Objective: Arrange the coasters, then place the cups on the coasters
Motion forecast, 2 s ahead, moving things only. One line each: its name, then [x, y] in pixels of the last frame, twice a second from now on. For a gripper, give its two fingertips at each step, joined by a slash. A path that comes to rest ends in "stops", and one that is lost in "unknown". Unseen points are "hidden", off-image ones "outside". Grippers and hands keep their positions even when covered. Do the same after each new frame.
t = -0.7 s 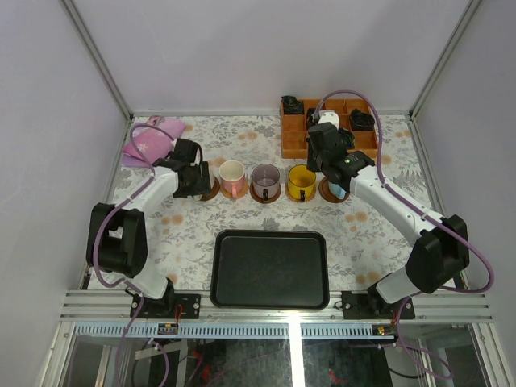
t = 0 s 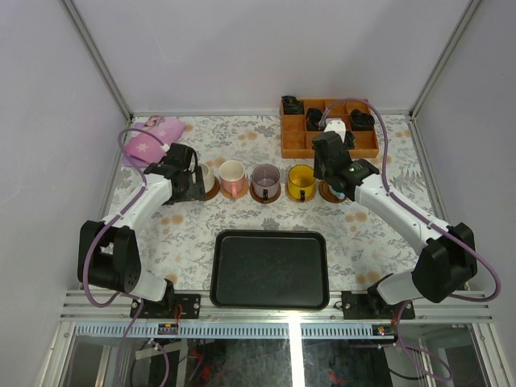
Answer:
robot's left gripper: [172, 202]/[197, 198] [168, 193]/[194, 188] [141, 173]/[169, 160] [115, 178]/[140, 159] [114, 176]/[139, 157]
robot's right gripper: [320, 166]/[324, 166] [330, 170]/[332, 170] [361, 145]/[389, 157] [395, 143]/[420, 162] [390, 144]/[414, 162]

